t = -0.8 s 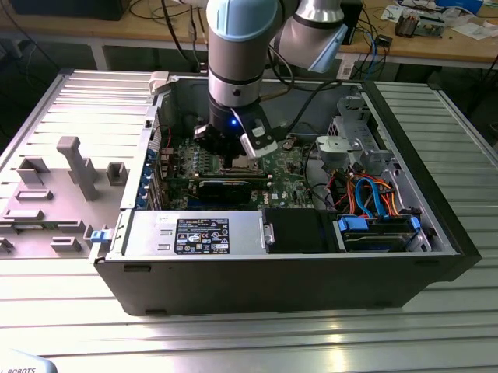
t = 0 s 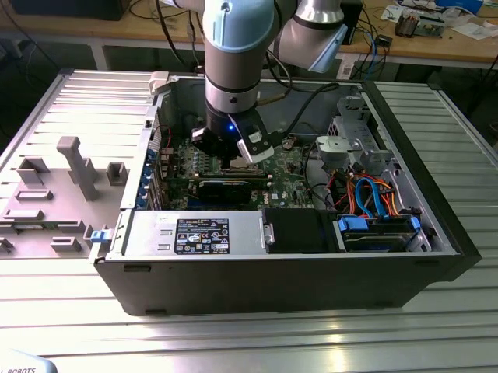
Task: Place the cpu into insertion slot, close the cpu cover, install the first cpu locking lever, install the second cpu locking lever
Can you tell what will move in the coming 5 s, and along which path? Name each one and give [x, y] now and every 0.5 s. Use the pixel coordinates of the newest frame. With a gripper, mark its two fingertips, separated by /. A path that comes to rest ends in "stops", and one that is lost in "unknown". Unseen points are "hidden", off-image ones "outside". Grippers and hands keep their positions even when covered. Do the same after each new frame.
gripper: [227, 166]/[226, 166] [225, 169]/[225, 169] [223, 170]/[223, 170] [223, 170]/[223, 170] [223, 172]/[223, 172] [223, 172]/[223, 172] [223, 173]/[222, 173] stops

